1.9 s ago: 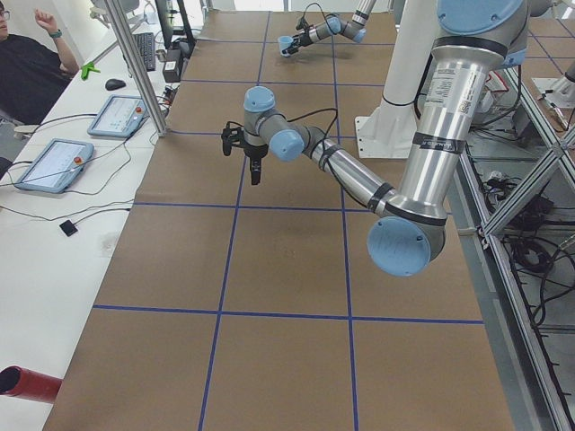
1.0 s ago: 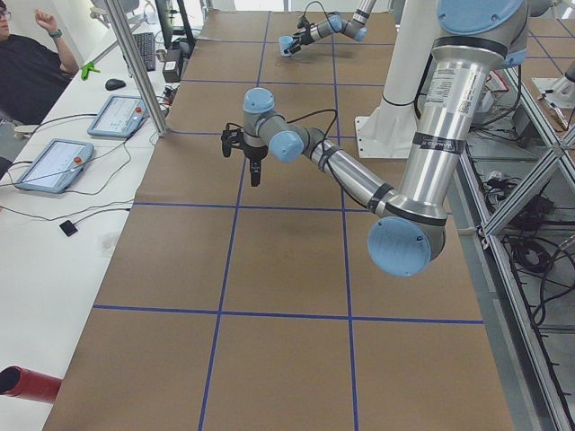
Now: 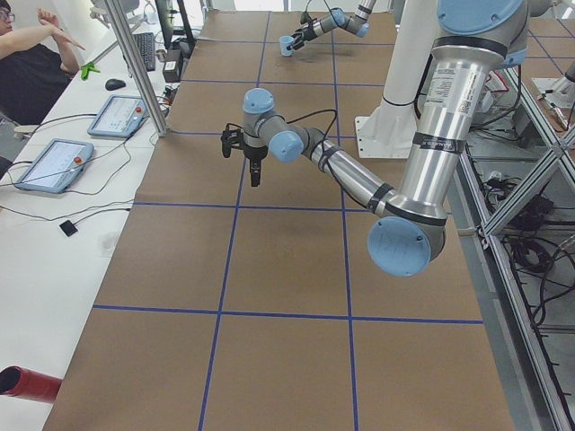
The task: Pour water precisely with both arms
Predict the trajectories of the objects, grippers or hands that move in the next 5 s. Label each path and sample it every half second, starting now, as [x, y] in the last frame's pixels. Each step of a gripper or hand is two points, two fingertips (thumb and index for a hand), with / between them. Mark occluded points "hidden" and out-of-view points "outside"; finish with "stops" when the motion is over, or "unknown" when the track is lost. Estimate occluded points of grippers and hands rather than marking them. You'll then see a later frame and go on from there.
green-handled reacher tool: [108, 51] [108, 51] [104, 40] [101, 31] hidden hidden hidden hidden hidden hidden hidden
hand (bare wrist) on the right: [70, 41]/[85, 48] [87, 66]/[98, 70] [82, 47]/[90, 51] [76, 31]/[83, 35] outside outside outside outside outside outside outside
robot's left gripper: [254, 186]/[254, 165] [254, 186]/[254, 165] [254, 185]/[254, 164] [255, 184]/[254, 164] [255, 184]/[254, 163] [255, 172]/[254, 152] [257, 149]/[254, 130] [252, 128]/[248, 110] [255, 132]/[252, 115] [263, 136]/[261, 120] [260, 139]/[258, 125]
robot's right gripper: [288, 48]/[290, 39] [288, 48]/[290, 39] [291, 45]/[292, 36] [292, 43]/[293, 34] [293, 41]/[293, 32] [289, 35]/[289, 25] [284, 23]/[283, 14] [279, 9]/[277, 2] [279, 3]/outside [284, 4]/outside [285, 6]/outside

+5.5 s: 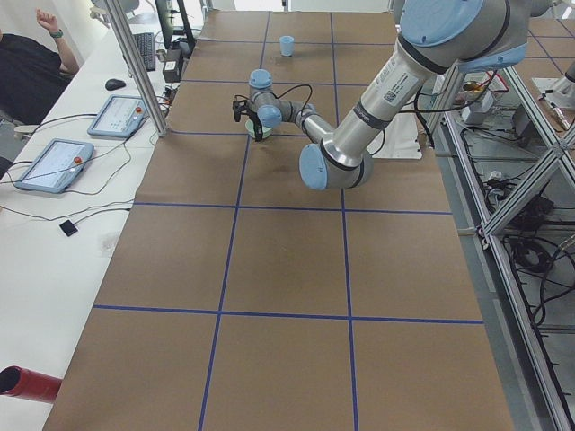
pale green bowl: [260, 128] [255, 128] [258, 144] [262, 162] [266, 180] [261, 202] [256, 224] [257, 227] [258, 227] [259, 226] hidden
robot's left gripper: [258, 141]/[256, 130] [257, 137]/[256, 133] [253, 126]/[253, 126] [259, 149]/[259, 148] [266, 190]/[266, 190] [259, 217]/[259, 217] [257, 234]/[257, 233] [257, 236]/[257, 236] [255, 241]/[255, 225] [244, 242]/[248, 220] [230, 271]/[240, 246]

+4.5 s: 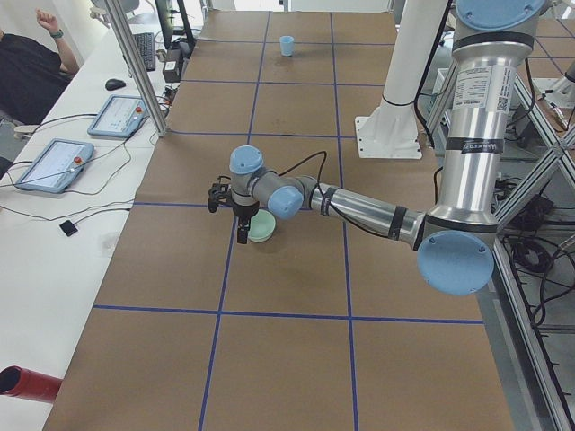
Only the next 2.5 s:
robot's left gripper: [243, 242]/[247, 220] [230, 272]/[240, 246] [247, 320]/[254, 288] stops

